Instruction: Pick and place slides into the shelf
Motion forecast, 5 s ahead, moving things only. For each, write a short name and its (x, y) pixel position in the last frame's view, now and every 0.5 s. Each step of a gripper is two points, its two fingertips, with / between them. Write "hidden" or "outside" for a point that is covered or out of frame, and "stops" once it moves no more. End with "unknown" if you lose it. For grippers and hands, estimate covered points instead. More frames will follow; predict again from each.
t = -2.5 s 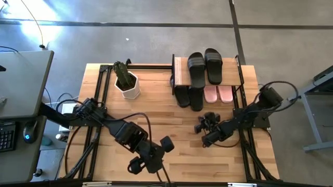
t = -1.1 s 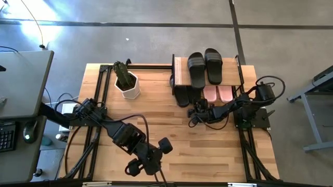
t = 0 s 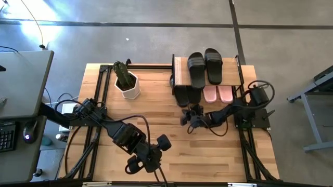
robot's left gripper: (159, 161)/(158, 161) (159, 161)/(159, 161) (159, 160)/(159, 160) (164, 152)/(164, 152) (165, 135)/(165, 135) (168, 128)/(168, 128) (169, 119)/(169, 119) (169, 117)/(169, 117) (171, 116)/(171, 116) stops
robot's right gripper: (182, 110)/(182, 110) (181, 106)/(181, 106) (179, 101)/(179, 101) (177, 106)/(177, 106) (196, 88)/(196, 88) (211, 64)/(211, 64) (214, 61)/(215, 59) (212, 65)/(214, 60) (215, 62)/(217, 58) (213, 61)/(215, 57) (213, 60)/(213, 60)

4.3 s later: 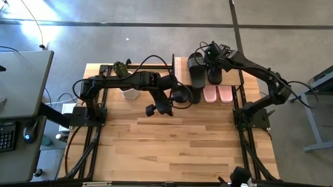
black slide with striped strap: (213, 66) (213, 66) (213, 67) (213, 70) (213, 71) stops
robot's right gripper: (214, 63)/(216, 58) (213, 60)/(214, 59) (215, 60)/(215, 60) (213, 63)/(213, 63) (213, 63)/(213, 63) (212, 64)/(212, 64) (211, 66)/(213, 63) stops

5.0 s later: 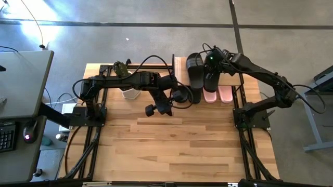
robot's left gripper: (171, 116)/(171, 116) (171, 116)/(171, 116) (171, 116)/(171, 116) (171, 116)/(171, 116) (171, 116)/(171, 116) (171, 116)/(171, 116) (171, 116)/(171, 116) (177, 108)/(177, 108) (169, 83)/(169, 83) (155, 92)/(155, 92) (129, 89)/(129, 89)
robot's right gripper: (212, 68)/(214, 65) (212, 68)/(214, 65) (214, 76)/(217, 73) (214, 93)/(214, 93) (211, 95)/(211, 95) (213, 92)/(213, 92) (210, 95)/(210, 95) (217, 77)/(217, 77) (235, 78)/(235, 78) (232, 86)/(232, 86) (224, 88)/(224, 88)

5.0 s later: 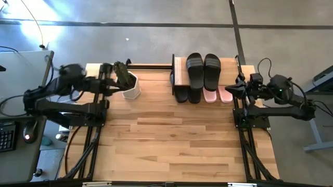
robot's left gripper: (129, 89)/(129, 89) (106, 87)/(106, 87) (105, 88)/(105, 88) (119, 95)/(119, 95) (126, 99)/(126, 99) (131, 102)/(131, 102) stops
robot's right gripper: (224, 88)/(224, 88) (242, 86)/(242, 86) (235, 88)/(235, 88) (222, 94)/(222, 94) (216, 97)/(216, 97) (210, 102)/(210, 102) stops

